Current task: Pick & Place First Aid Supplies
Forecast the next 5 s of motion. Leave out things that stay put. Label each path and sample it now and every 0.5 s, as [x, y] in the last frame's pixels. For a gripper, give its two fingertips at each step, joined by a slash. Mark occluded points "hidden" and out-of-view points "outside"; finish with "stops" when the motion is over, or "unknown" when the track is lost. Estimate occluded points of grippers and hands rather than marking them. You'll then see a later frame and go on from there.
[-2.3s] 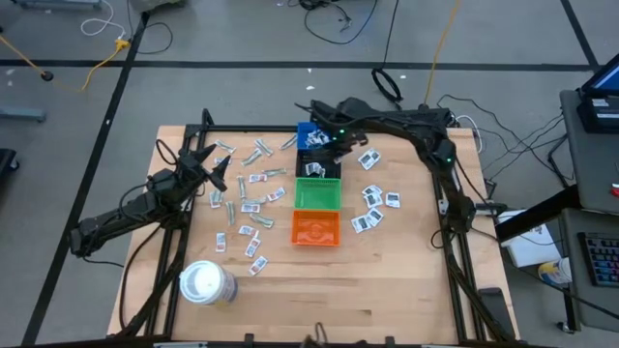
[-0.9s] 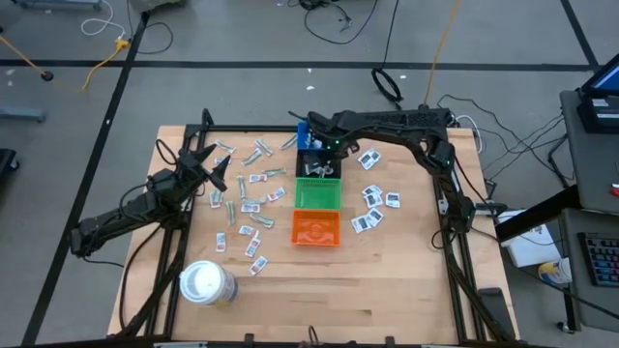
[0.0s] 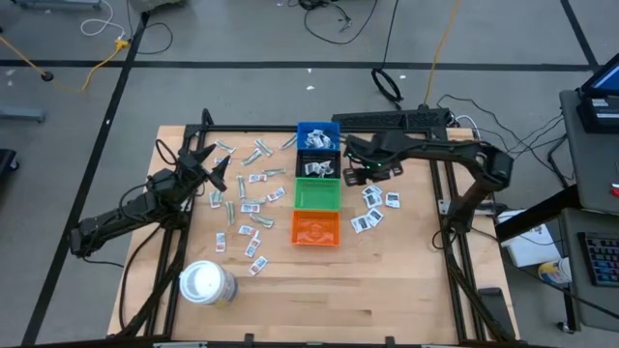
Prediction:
white and dark blue sachet: [393, 200] [393, 200] [392, 200] [392, 200] hidden hidden hidden [347, 165] [321, 166] stops
robot's right gripper: [361, 179]/[371, 177] [379, 187]/[390, 185] [385, 193]/[396, 191] [383, 196]/[393, 194] [388, 196]/[389, 196] [386, 182]/[388, 181] [372, 169]/[373, 168] [332, 156]/[334, 156] [319, 159]/[320, 158] [318, 162]/[320, 162] [315, 163]/[323, 157]

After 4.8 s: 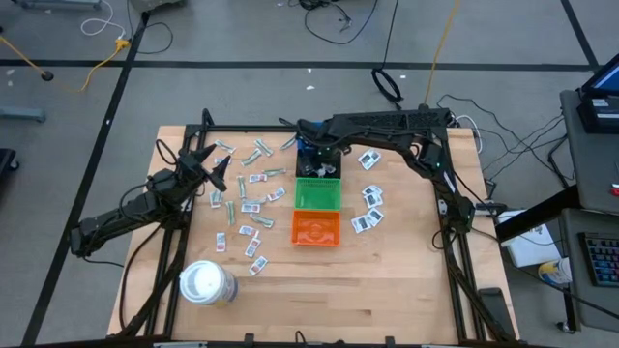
robot's right gripper: [316, 163]/[322, 160] [320, 164]/[324, 155] [334, 178]/[333, 167] [358, 210]/[354, 198] [360, 221]/[356, 210] [360, 226]/[355, 216] [355, 221]/[355, 221] [355, 222]/[355, 220] [355, 228]/[351, 217] [351, 225]/[351, 224] [364, 207]/[364, 207]

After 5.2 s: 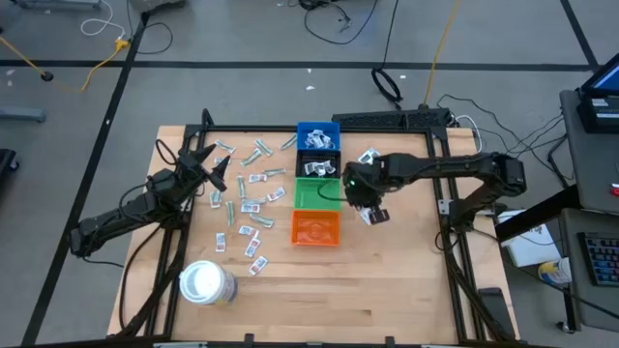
robot's right gripper: [359, 198]/[359, 198] [329, 165]/[328, 165] [316, 159]/[316, 159] [313, 161]/[312, 158] [321, 162]/[324, 153] [334, 169]/[343, 164] [349, 187]/[358, 182] [365, 203]/[375, 197] [360, 218]/[369, 212] [361, 218]/[368, 213] [365, 214]/[366, 213]

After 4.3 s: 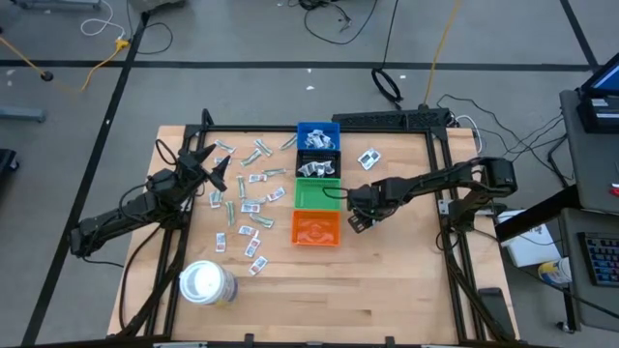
robot's right gripper: [361, 218]/[370, 212] [363, 214]/[364, 213] [369, 206]/[369, 206] [370, 193]/[370, 192] [344, 175]/[344, 175] [327, 167]/[327, 166] [319, 160]/[319, 159] [320, 166]/[320, 153] [331, 168]/[331, 156] [347, 180]/[347, 167] [366, 192]/[365, 179]

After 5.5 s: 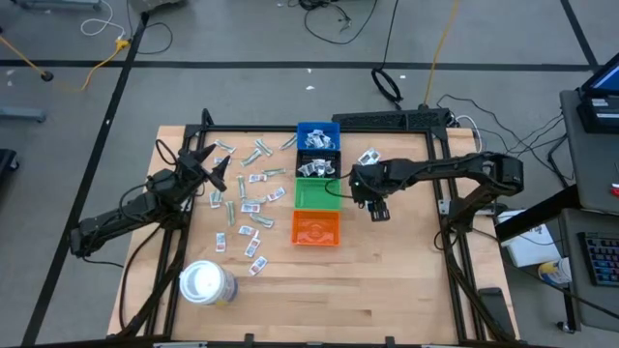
white and dark blue sachet: [372, 200] hidden hidden hidden hidden [317, 167] hidden hidden [315, 166] stops
robot's right gripper: [366, 201]/[364, 189] [364, 206]/[362, 195] [364, 200]/[364, 199] [372, 188]/[372, 188] [354, 173]/[354, 173] [325, 158]/[325, 158] [319, 165]/[319, 165] [319, 169]/[319, 164] [322, 164]/[325, 152] [343, 175]/[346, 163] [365, 183]/[367, 171]

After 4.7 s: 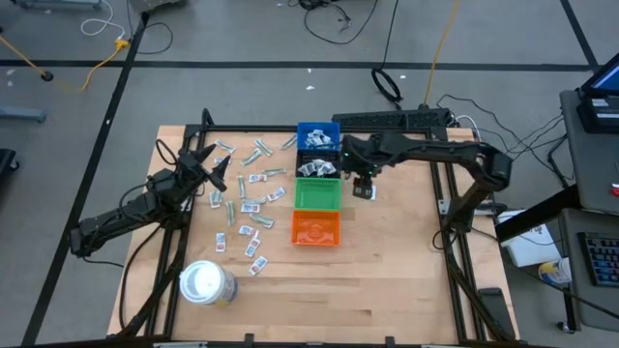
white and dark blue sachet: [368, 192] [368, 192] hidden hidden hidden hidden [321, 167] [317, 169] stops
robot's right gripper: [355, 179]/[357, 167] [364, 187]/[367, 175] [362, 192]/[364, 181] [361, 186]/[361, 185] [374, 183]/[374, 182] [358, 171]/[358, 170] [323, 155]/[323, 154] [314, 158]/[314, 157] [314, 162]/[315, 156] [319, 156]/[327, 149] [338, 148]/[346, 141]

